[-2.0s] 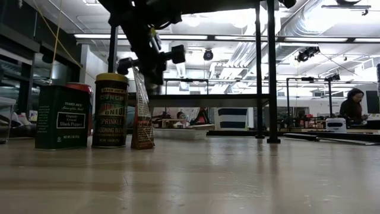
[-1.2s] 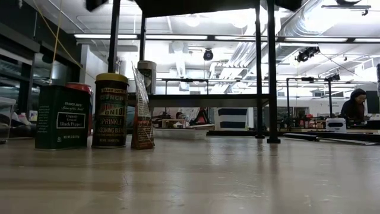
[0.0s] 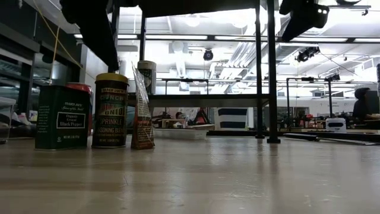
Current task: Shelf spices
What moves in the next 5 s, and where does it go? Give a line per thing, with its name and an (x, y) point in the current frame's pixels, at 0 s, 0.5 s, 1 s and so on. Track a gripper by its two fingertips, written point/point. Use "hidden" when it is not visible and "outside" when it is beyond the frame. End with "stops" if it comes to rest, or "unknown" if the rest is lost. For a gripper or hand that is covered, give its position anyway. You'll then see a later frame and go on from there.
yellow-lidded onion seasoning jar: (110, 111) (110, 111) (110, 111) (133, 62) (159, 65) (164, 74) (164, 76) stops
robot's left gripper: (117, 71)/(115, 59) (115, 88)/(108, 82) (116, 101)/(115, 101) (143, 32)/(152, 26) (160, 55)/(171, 53) (159, 68)/(171, 66) (165, 58)/(178, 54) (152, 32)/(162, 23) (101, 52)/(103, 37) (62, 59)/(69, 45) (52, 58)/(61, 44)
robot's right gripper: (282, 17)/(283, 42) (275, 20)/(279, 42) (274, 20)/(278, 42) (271, 21)/(276, 42) (260, 27)/(269, 46) (251, 22)/(262, 43) (250, 22)/(262, 43) (249, 23)/(261, 43) (265, 25)/(272, 47) (261, 26)/(271, 47) (322, 35)/(325, 56)

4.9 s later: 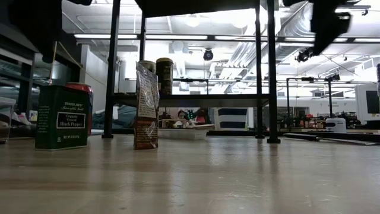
black-lidded spice jar: (379, 103) (379, 103) (379, 103) (379, 103) (379, 105) (246, 39) (185, 46) (186, 74) (195, 79) (217, 101) (240, 123)
robot's left gripper: (51, 58)/(59, 44) (51, 60)/(62, 46) (65, 64)/(77, 52) (70, 65)/(82, 55) (72, 66)/(83, 55) (111, 11)/outside outside outside stops
robot's right gripper: (311, 35)/(313, 56) (354, 28)/(379, 49) (370, 58)/outside outside outside (252, 17)/(265, 33) (179, 35)/(190, 42) (183, 64)/(194, 66) (182, 66)/(200, 68) (188, 55)/(204, 57) (226, 66)/(251, 68)

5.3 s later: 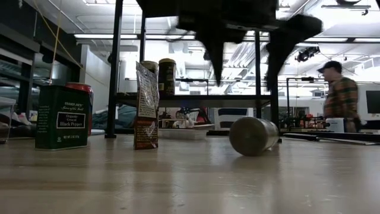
black-lidded spice jar: (254, 136) (265, 137) (277, 137) (274, 139) (254, 122) (228, 100) (203, 79) (197, 75) (195, 76) stops
robot's left gripper: outside (105, 5)/outside (103, 7)/outside (103, 7)/outside outside outside stops
robot's right gripper: (221, 90)/(266, 93) (243, 108)/(292, 108) (255, 134)/(306, 132) (249, 156)/(297, 160) (173, 56)/(192, 64) (196, 58)/(209, 59) (190, 70)/(203, 70) (192, 76)/(205, 75) (183, 82)/(203, 81) (178, 78)/(199, 76) (180, 72)/(200, 69)

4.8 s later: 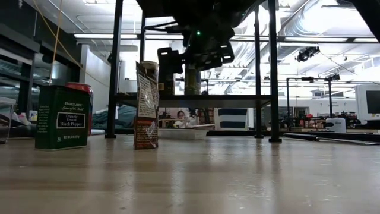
black-lidded spice jar: (193, 75) (192, 75) (196, 75) (195, 75) (194, 75) (193, 75) (191, 76) (185, 76) stops
robot's right gripper: (180, 73)/(200, 70) (179, 72)/(199, 69) (185, 71)/(206, 71) (181, 78)/(202, 78) (225, 81)/(239, 81) (217, 75)/(217, 75) (201, 74)/(201, 74) (192, 71)/(192, 71) (190, 75)/(190, 75) (185, 75)/(185, 75) (183, 72)/(183, 72)

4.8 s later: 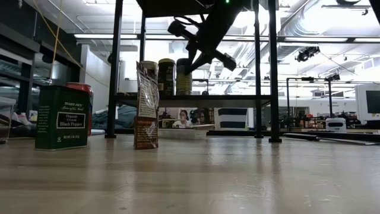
foil seasoning packet: (147, 106) (147, 106) (147, 106) (147, 106) (147, 106) (147, 106) (146, 106) (125, 67) (128, 57) (125, 62) (130, 70)
robot's left gripper: outside outside (98, 5)/outside (115, 27)/outside (122, 49)/(147, 25) (122, 87)/(152, 70) (132, 111)/(153, 102) (123, 62)/(123, 61) (124, 55)/(124, 55) (124, 60)/(124, 60) (133, 66)/(133, 66)
robot's right gripper: (186, 75)/(186, 75) (187, 75)/(187, 75) (214, 51)/(214, 51) (273, 66)/(277, 64) (322, 88)/(333, 87) (323, 86)/(339, 89) (322, 86)/(338, 89) (317, 85)/(333, 88) (308, 83)/(324, 87) (306, 82)/(322, 86) (304, 81)/(321, 86)

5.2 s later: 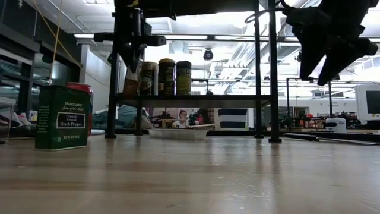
robot's left gripper: (132, 72)/(132, 72) (131, 71)/(135, 71) (129, 56)/(140, 57) (129, 54)/(141, 54) (136, 41)/(145, 40) (113, 61)/(113, 61) (114, 69)/(114, 69) (124, 73)/(124, 73) (122, 69)/(122, 69) (131, 69)/(131, 69) (132, 68)/(132, 68)
robot's right gripper: (303, 81)/(319, 86) (301, 80)/(317, 86) (298, 79)/(315, 85) (296, 78)/(312, 84) (295, 77)/(312, 84) (294, 77)/(311, 84) (282, 72)/(299, 79) (283, 72)/(299, 80) (280, 71)/(296, 78) stops

